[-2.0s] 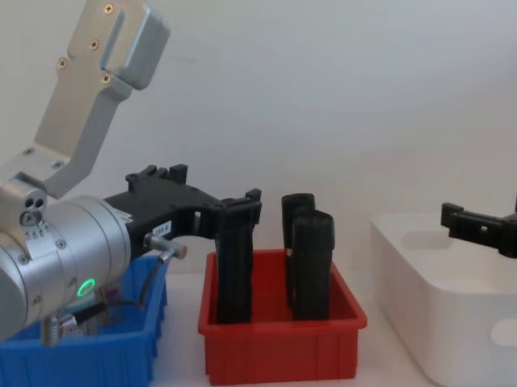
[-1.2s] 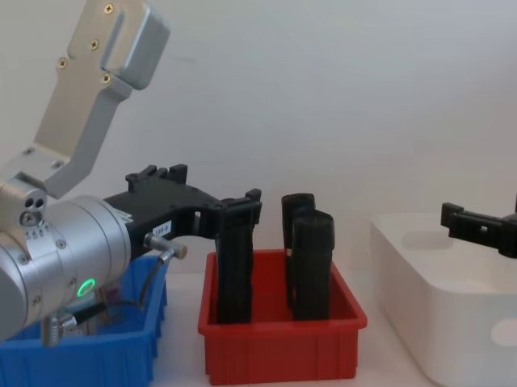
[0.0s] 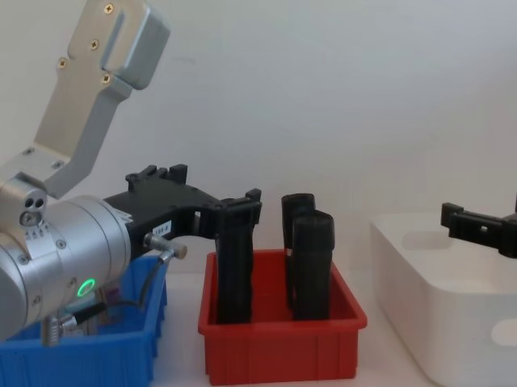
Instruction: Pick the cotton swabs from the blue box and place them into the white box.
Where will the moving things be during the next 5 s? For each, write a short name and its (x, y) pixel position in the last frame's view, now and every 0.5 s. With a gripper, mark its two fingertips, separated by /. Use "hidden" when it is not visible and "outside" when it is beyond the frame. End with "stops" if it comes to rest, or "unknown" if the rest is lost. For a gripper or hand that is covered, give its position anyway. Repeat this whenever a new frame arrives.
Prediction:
clear swab jar with light blue lid: (74, 322) (74, 322) (74, 322) (74, 322) (74, 322) (74, 322) (75, 322) (76, 322) (79, 317) (92, 291) (105, 265)
left gripper: (181, 173)/(255, 202) (178, 173)/(250, 202) (149, 188)/(219, 216) (95, 218)/(164, 241) (54, 251)/(123, 268) (41, 268)/(108, 285) (43, 282)/(107, 297) (45, 295)/(105, 308) (53, 293)/(102, 304) (69, 262)/(115, 274) (84, 231)/(128, 244)

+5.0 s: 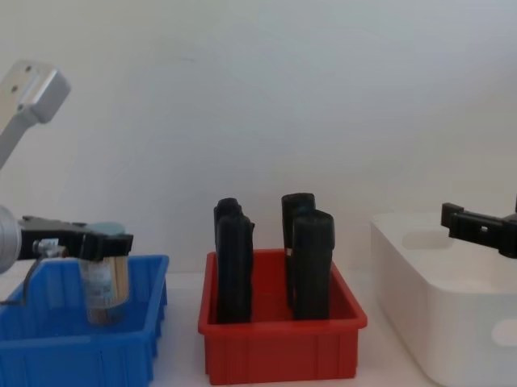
clear swab jar with light blue lid: (105, 265) (158, 231) (208, 211) (233, 201) (242, 199) (245, 198) (246, 198) (246, 198) (246, 198) (244, 198) (238, 198)
left gripper: (84, 231)/(128, 244) (145, 196)/(182, 208) (197, 175)/(231, 185) (224, 165)/(258, 173) (233, 161)/(266, 170) (236, 160)/(270, 169) (237, 160)/(271, 168) (237, 160)/(271, 168) (237, 160)/(271, 168) (236, 160)/(270, 168) (232, 158)/(270, 168)
right gripper: (447, 214)/(515, 202) (447, 214)/(515, 202) (447, 214)/(515, 202) (446, 214)/(515, 202) (419, 215)/(490, 198) (359, 215)/(424, 189) (310, 223)/(373, 192) (267, 232)/(326, 198) (231, 236)/(287, 202) (222, 222)/(275, 198) (218, 215)/(265, 198)

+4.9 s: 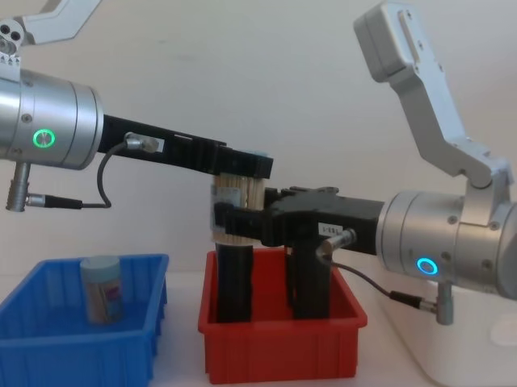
clear swab jar with light blue lid: (239, 198) (235, 198) (251, 200) (330, 197) (411, 200) hidden (480, 319) (469, 319) stops
left gripper: (234, 160)/(268, 168) (225, 153)/(277, 170) (225, 153)/(277, 170) (225, 153)/(277, 170) (225, 153)/(277, 170) (225, 153)/(277, 170) (225, 153)/(277, 170) (225, 153)/(277, 170) (225, 153)/(277, 170) (223, 155)/(276, 173) (212, 166)/(271, 187)
right gripper: (219, 215)/(266, 198) (216, 214)/(262, 198) (234, 215)/(279, 198) (315, 211)/(359, 196) (396, 214)/(439, 199) (423, 222)/(465, 210) (433, 225)/(476, 215) (434, 211)/(484, 200) (432, 198)/(494, 183) (434, 196)/(497, 181) (438, 204)/(505, 189)

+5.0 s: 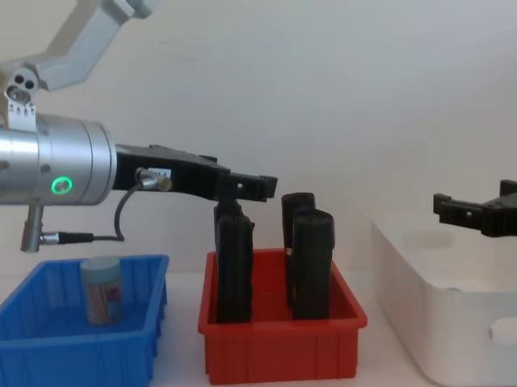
black roll of bags: (312, 275) (312, 275) (312, 275) (312, 275) (312, 275) (312, 275) (312, 275) (312, 275) (310, 275) (309, 275) (309, 258)
left gripper: (212, 166)/(271, 187) (199, 172)/(265, 199) (185, 173)/(258, 202) stops
right gripper: (438, 204)/(505, 189) (444, 212)/(515, 198) (447, 214)/(515, 202) (447, 214)/(515, 202) (442, 215)/(512, 202) (420, 219)/(489, 202) (372, 229)/(431, 210) (323, 243)/(374, 219) (308, 245)/(353, 225) (293, 247)/(332, 230) (287, 225)/(325, 213)

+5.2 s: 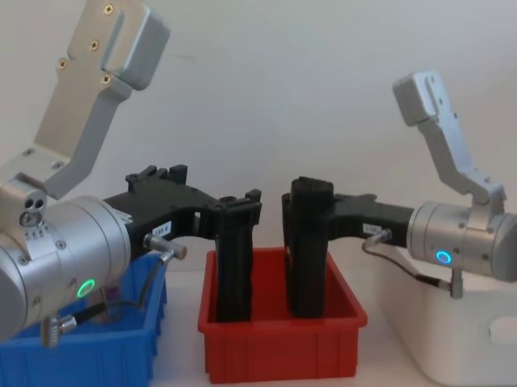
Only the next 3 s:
clear swab jar with light blue lid: (469, 319) (469, 319) (469, 319) (478, 322) (484, 324) stops
black roll of bags: (309, 248) (336, 188) (403, 167) (450, 237) (460, 285) (457, 285) (455, 286)
right gripper: (287, 210)/(326, 201) (317, 151)/(357, 143) (384, 126)/(425, 122) (431, 137)/(475, 133) (442, 148)/(492, 144) (442, 152)/(497, 148) (441, 156)/(503, 152)

